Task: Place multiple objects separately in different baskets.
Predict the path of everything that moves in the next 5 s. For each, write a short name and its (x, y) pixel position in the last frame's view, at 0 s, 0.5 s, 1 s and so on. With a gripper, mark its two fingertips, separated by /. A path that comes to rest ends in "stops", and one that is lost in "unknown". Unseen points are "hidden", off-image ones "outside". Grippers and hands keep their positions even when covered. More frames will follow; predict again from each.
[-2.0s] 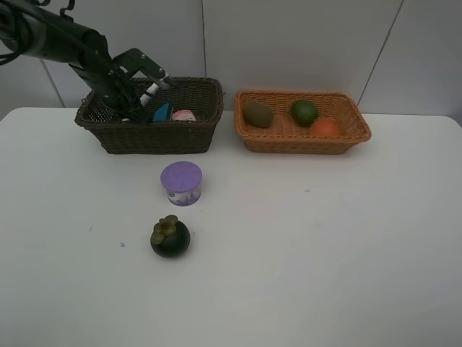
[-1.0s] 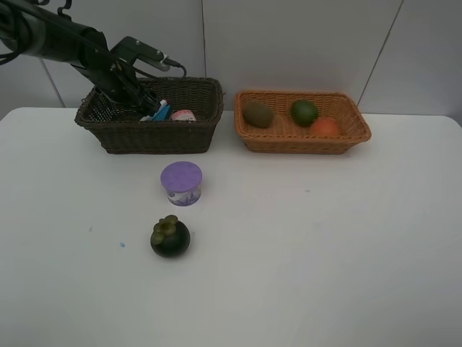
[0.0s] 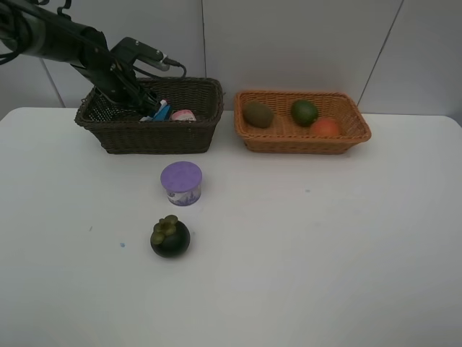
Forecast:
black robot gripper: (134, 108)/(152, 116) (101, 82)/(142, 91) (125, 114)/(169, 128) (150, 146)/(196, 164) (158, 176)/(201, 192) (157, 180)/(199, 194) (156, 174)/(197, 187) (156, 175)/(197, 187) (155, 178)/(196, 189) (157, 186)/(197, 199) (159, 182)/(199, 194)

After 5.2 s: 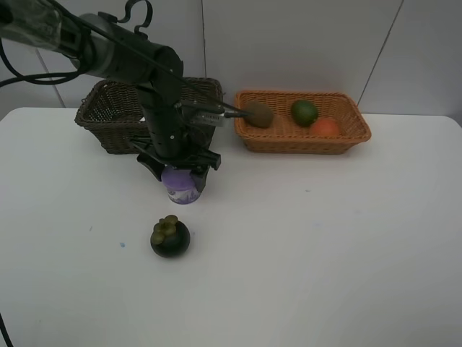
purple-lidded tub: (182, 182) (181, 184) (180, 163) (166, 125) (144, 96) (115, 74) (123, 94) (127, 106) (118, 119) stops
black robot gripper: (160, 181)/(200, 193) (159, 183)/(199, 194) (158, 160)/(200, 173) (142, 120)/(186, 131) (119, 92)/(164, 100) (91, 74)/(134, 78) (103, 94)/(142, 98) (102, 99)/(146, 103) (101, 101)/(146, 104) (101, 103)/(146, 106) (114, 111)/(158, 119)

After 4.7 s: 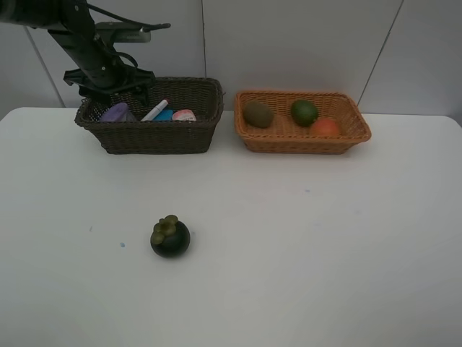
dark mangosteen: (170, 237) (170, 237) (170, 237) (170, 237) (170, 237) (170, 237) (170, 237) (170, 237) (170, 237) (179, 218) (210, 164)
black robot gripper: (101, 103)/(146, 106) (122, 116)/(165, 126) (143, 128)/(184, 147) (153, 170)/(189, 200) (147, 219)/(173, 254) (153, 227)/(173, 260) (158, 234)/(173, 266) (159, 236)/(174, 269) (162, 237)/(180, 262) (172, 218)/(190, 242) (203, 166)/(221, 186)

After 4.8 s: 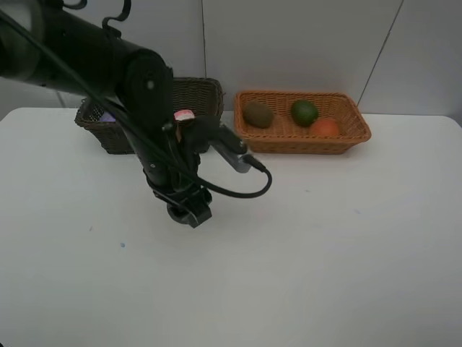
dark mangosteen: (186, 204) (235, 121) (265, 92) (279, 108) (283, 110) (280, 119) (284, 120) stops
black robot gripper: (179, 205)/(196, 228) (229, 124)/(247, 140) (259, 97)/(278, 109) (272, 114)/(292, 122) (275, 117)/(295, 124) (271, 115)/(297, 125) (269, 114)/(297, 126) (265, 97)/(293, 111) (241, 47)/(275, 66) (210, 13)/(254, 37) outside

